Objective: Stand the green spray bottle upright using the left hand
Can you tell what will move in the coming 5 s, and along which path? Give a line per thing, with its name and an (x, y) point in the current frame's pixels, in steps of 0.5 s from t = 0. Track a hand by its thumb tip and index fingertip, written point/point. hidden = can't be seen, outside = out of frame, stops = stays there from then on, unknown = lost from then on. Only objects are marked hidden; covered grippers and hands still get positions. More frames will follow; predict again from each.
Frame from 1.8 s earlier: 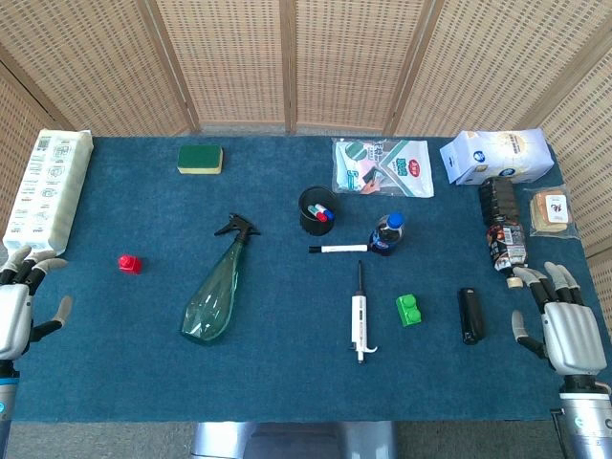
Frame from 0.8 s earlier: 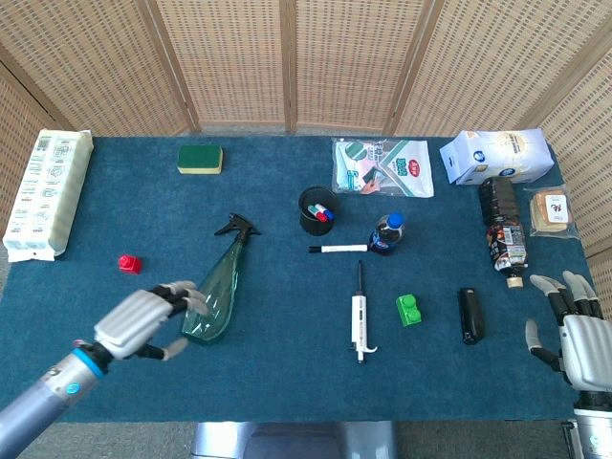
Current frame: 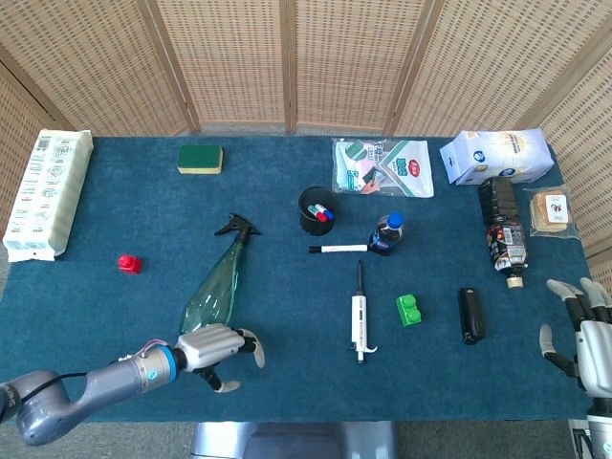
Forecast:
green spray bottle: (217, 289) (208, 269) (195, 254) (196, 257) (197, 259) (197, 259) (197, 259) (197, 259) (193, 262) (190, 262) (195, 247)
left hand: (239, 384)/(262, 365) (211, 354)/(231, 335) (187, 312)/(204, 293) (186, 281)/(200, 253) (185, 258)/(194, 218) (208, 258)/(203, 216) (222, 254)/(213, 215) (233, 260)/(226, 223) (230, 258)/(223, 228) (227, 253)/(220, 229) (226, 236)/(221, 215)
right hand: (545, 325)/(548, 281) (546, 326)/(548, 281) (543, 325)/(546, 281) (542, 326)/(545, 282) (541, 326)/(543, 282) (542, 325)/(545, 280) (551, 326)/(555, 282) (560, 328)/(566, 284) (567, 326)/(575, 282) (571, 325)/(582, 280) (570, 323)/(580, 278)

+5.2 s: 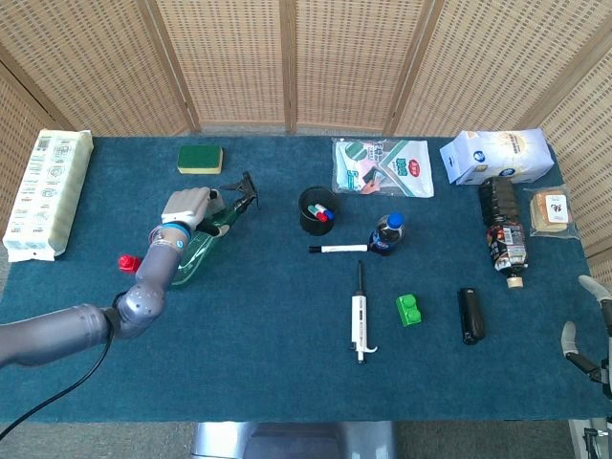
green spray bottle: (202, 238) (203, 228) (206, 226) (206, 243) (213, 266) (221, 282) (220, 287) stops
left hand: (228, 227)/(223, 206) (224, 218)/(219, 196) (207, 222)/(202, 196) (197, 242)/(190, 213) (203, 266)/(198, 237) (213, 285)/(210, 254) (210, 294)/(216, 266) (206, 295)/(212, 263) (195, 292)/(204, 262) (171, 290)/(181, 271) (116, 295)/(121, 275)
right hand: (569, 322)/(580, 277) (565, 321)/(577, 276) (557, 318)/(566, 273) (553, 317)/(563, 273) (556, 319)/(566, 275) (558, 320)/(569, 276) (558, 320)/(570, 276) (558, 320)/(569, 276) (558, 321)/(570, 276) (557, 319)/(566, 276) (551, 319)/(555, 277)

